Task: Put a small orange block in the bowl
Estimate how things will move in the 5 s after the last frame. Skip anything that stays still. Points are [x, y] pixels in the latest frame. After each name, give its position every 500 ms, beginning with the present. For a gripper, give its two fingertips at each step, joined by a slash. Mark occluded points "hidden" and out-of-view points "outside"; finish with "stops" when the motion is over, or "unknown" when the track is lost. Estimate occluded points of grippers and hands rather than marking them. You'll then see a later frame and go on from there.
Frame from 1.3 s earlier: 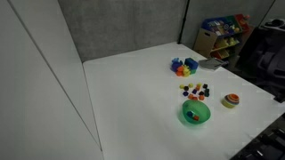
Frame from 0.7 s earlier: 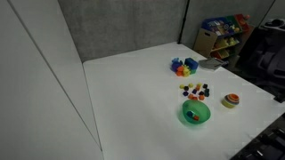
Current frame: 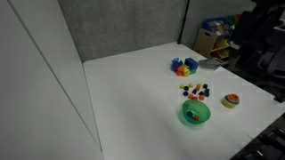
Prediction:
gripper: [253, 47]/[235, 56] [219, 62]/[202, 67] [210, 73]/[194, 76] [210, 75]/[194, 79] [206, 81]/[191, 83] [199, 87]/[185, 87] [197, 92]/[184, 93] [198, 98]/[185, 99] [198, 102]/[185, 102] [193, 102]/[180, 102] [188, 104]/[180, 103]

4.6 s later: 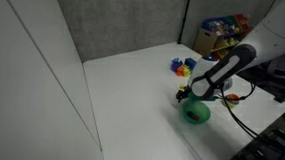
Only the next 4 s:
small orange block: [186, 106] [185, 105] [181, 98] [183, 92] [193, 98] [195, 114] stops
gripper: [192, 102]/[179, 102] [187, 104]/[181, 103] [183, 97]/[179, 96] [184, 90]/[180, 90] [197, 95]/[191, 95] [208, 91]/[194, 92] [216, 80]/[201, 82] [230, 66]/[215, 69] [249, 53]/[234, 57]

